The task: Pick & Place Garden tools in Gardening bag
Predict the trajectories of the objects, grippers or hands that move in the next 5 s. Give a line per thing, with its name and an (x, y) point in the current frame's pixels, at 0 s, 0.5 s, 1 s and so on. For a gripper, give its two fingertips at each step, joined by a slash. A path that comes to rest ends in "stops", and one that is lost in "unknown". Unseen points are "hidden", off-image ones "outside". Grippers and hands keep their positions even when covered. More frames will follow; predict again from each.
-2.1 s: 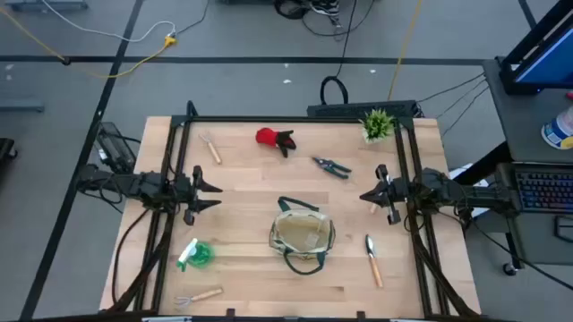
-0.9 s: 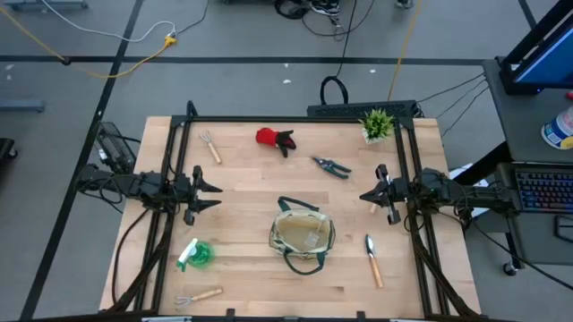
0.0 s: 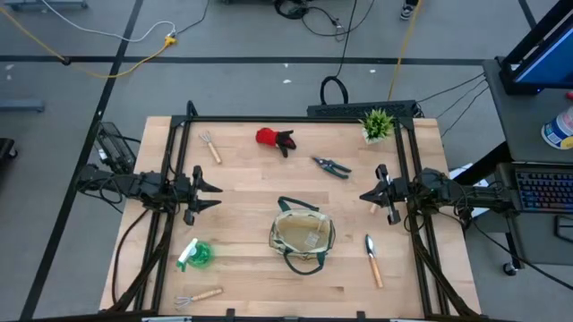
robot's left gripper: (223, 192)/(221, 203) (223, 192)/(221, 203) (223, 192)/(221, 203) (220, 184)/(217, 192) (212, 174)/(208, 182) (218, 162)/(217, 167) (243, 157)/(249, 164) (266, 133)/(272, 141) (268, 124)/(275, 130) (267, 125)/(273, 131) (264, 119)/(272, 128)
robot's right gripper: (360, 199)/(360, 199) (360, 199)/(360, 199) (359, 194)/(359, 194) (358, 183)/(358, 183) stops

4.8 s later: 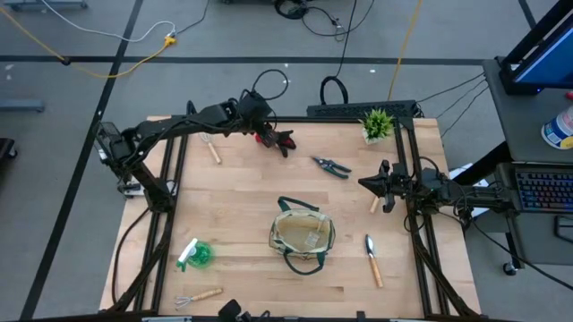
red and black glove: (276, 140) (276, 140) (276, 140) (276, 140) (276, 140) (276, 141) (277, 141) (287, 150) (304, 197) (311, 231) (305, 230)
robot's left gripper: (264, 121)/(271, 127) (267, 123)/(277, 137) (269, 132)/(275, 147) (270, 131)/(274, 147) (270, 139)/(273, 153) (271, 146)/(271, 147) (271, 138)/(271, 139) (283, 151)/(283, 152) (301, 198)/(301, 200) (306, 230)/(306, 232) (295, 229)/(295, 230)

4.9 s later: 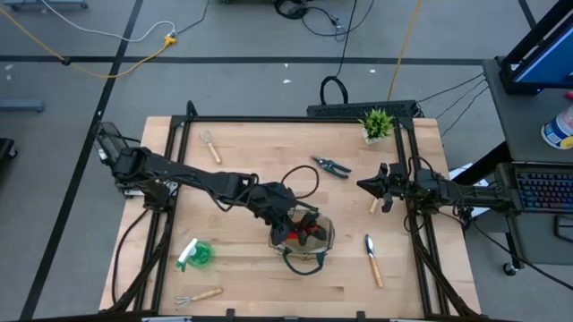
robot's left gripper: (295, 228)/(295, 230) (295, 225)/(295, 226) (294, 233)/(294, 234) (298, 229)/(299, 233) (295, 225)/(298, 237) (283, 220)/(286, 233) (220, 238)/(231, 247) (183, 239)/(199, 246) (175, 245)/(192, 252) (177, 249)/(193, 256) (179, 253)/(187, 257)

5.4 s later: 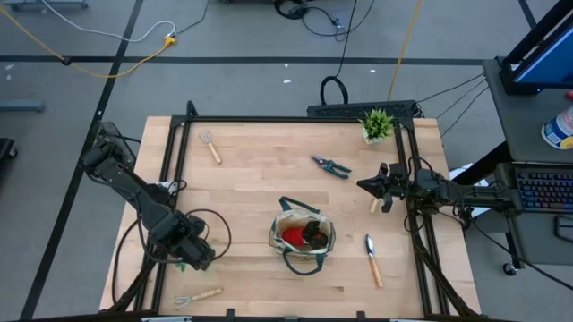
green spray bottle: (196, 255) (221, 259) (281, 229) (298, 224) (288, 226) (282, 224) stops
robot's left gripper: (183, 255)/(186, 257) (206, 259)/(209, 260) (257, 231)/(258, 233) (274, 224)/(276, 226) (267, 226)/(268, 228) (263, 222)/(265, 224) (261, 223)/(263, 225) (262, 227)/(264, 229) (264, 227)/(265, 230) (262, 225)/(266, 232) (260, 230)/(265, 237)

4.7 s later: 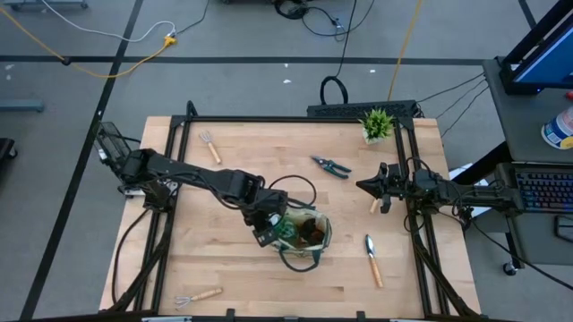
robot's left gripper: (261, 226)/(266, 234) (260, 229)/(266, 236) (258, 226)/(263, 233) (249, 208)/(256, 215) (244, 202)/(251, 208) (233, 184)/(241, 191) (219, 149)/(228, 155) (210, 129)/(217, 137) (212, 123)/(212, 134) (206, 132)/(204, 141) (205, 144)/(202, 152)

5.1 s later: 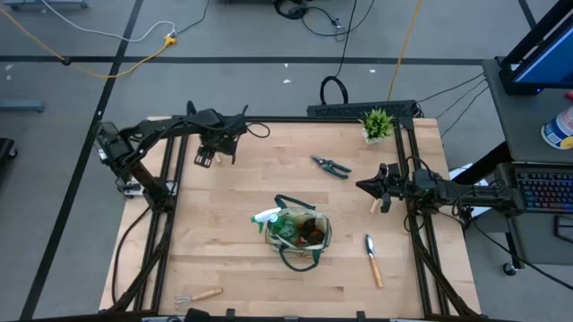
wooden-handled garden fork: (211, 148) (211, 148) hidden hidden hidden hidden hidden hidden (224, 142) (247, 125) (260, 121)
robot's left gripper: (207, 143)/(204, 152) (211, 148)/(205, 155) (210, 149)/(204, 155) (210, 149)/(204, 155) (214, 145)/(208, 151) (210, 147)/(204, 153) (209, 151)/(205, 154) (210, 152)/(208, 154) (227, 136)/(226, 140) (250, 116)/(250, 120) (275, 117)/(276, 121)
robot's right gripper: (357, 185)/(357, 185) (357, 185)/(357, 185) (357, 185)/(357, 185) (357, 185)/(357, 185) (357, 185)/(357, 185) (357, 185)/(357, 185) (357, 185)/(357, 185) (357, 185)/(357, 185) (358, 182)/(358, 182) (366, 174)/(366, 174) (375, 167)/(375, 167)

